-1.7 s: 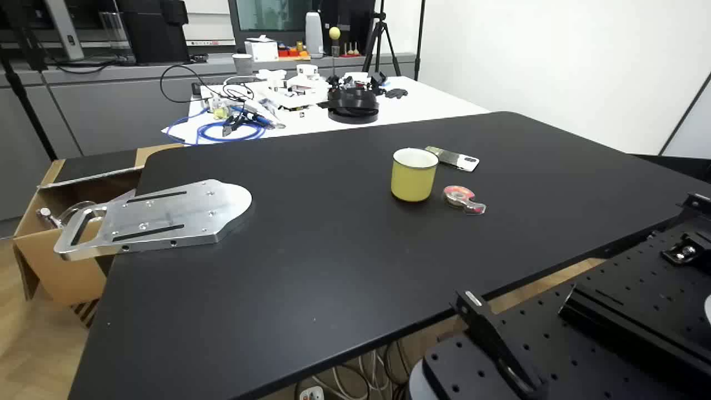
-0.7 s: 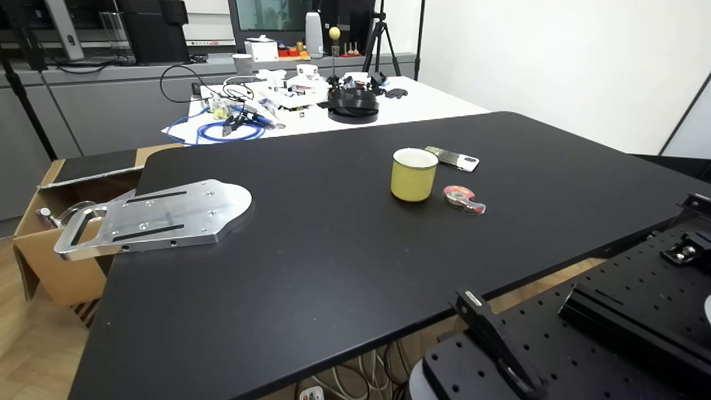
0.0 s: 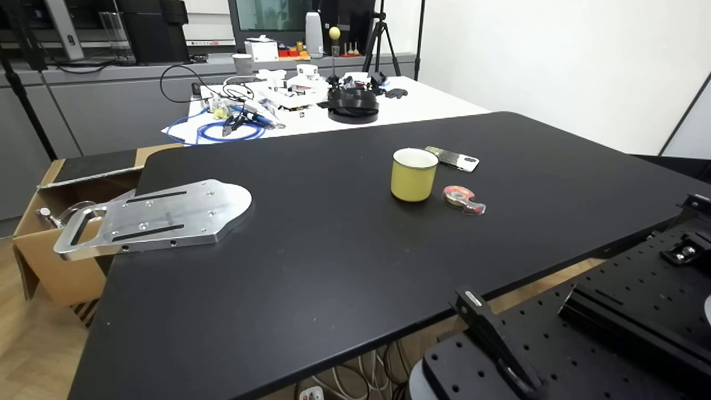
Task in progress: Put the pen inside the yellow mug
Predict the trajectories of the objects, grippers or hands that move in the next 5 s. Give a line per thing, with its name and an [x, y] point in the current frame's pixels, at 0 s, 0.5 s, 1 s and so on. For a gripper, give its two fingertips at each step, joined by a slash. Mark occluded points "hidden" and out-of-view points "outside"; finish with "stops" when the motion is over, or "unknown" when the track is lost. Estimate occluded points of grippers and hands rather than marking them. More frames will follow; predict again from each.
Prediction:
gripper: outside outside [460, 18]/[427, 15] [453, 36]/[421, 35] [452, 38]/[420, 37] [441, 67]/[411, 68] [432, 94]/[403, 95] [429, 115]/[400, 116] [434, 132]/[404, 132] [438, 144]/[408, 144] [449, 150]/[419, 151]

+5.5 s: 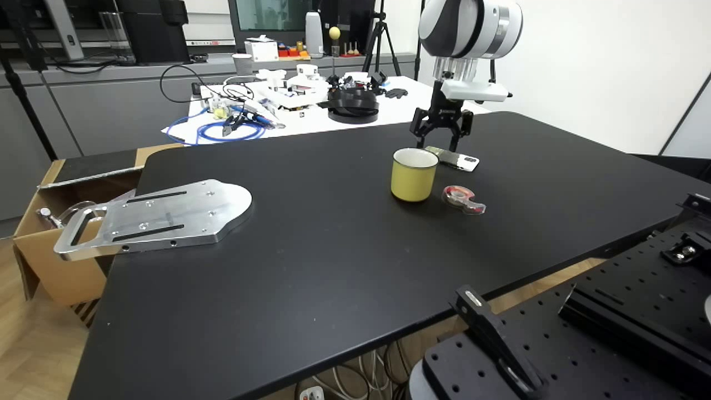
pen with black cap: hidden hidden hidden hidden hidden hidden hidden hidden [425, 139] [431, 135] [434, 126]
gripper: [450, 151]/[420, 151] [450, 151]/[421, 152] [450, 152]/[420, 152] [444, 155]/[414, 155] [436, 160]/[407, 160] [428, 166]/[411, 166] [420, 165]/[415, 165] [422, 158]/[417, 158] [431, 144]/[426, 143] [438, 140]/[432, 139] [445, 129]/[439, 127]

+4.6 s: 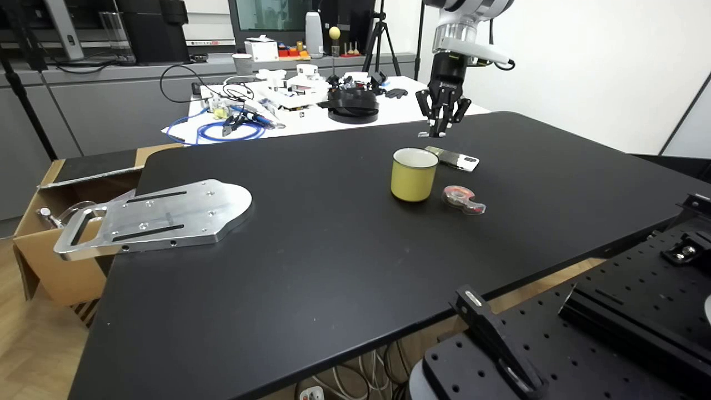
pen with black cap: [432, 134] [434, 124] [430, 118] [426, 112] [423, 110] [426, 120] [428, 133] [427, 148] [426, 159] [423, 167] [417, 171]
gripper: [439, 139]/[433, 138] [445, 125]/[439, 124] [442, 111]/[435, 109] [438, 103]/[431, 101] [438, 101]/[431, 98] [443, 107]/[436, 104] [444, 124]/[437, 121] [442, 139]/[435, 137] [437, 149]/[430, 147] [439, 145]/[416, 137] [441, 125]/[405, 111]

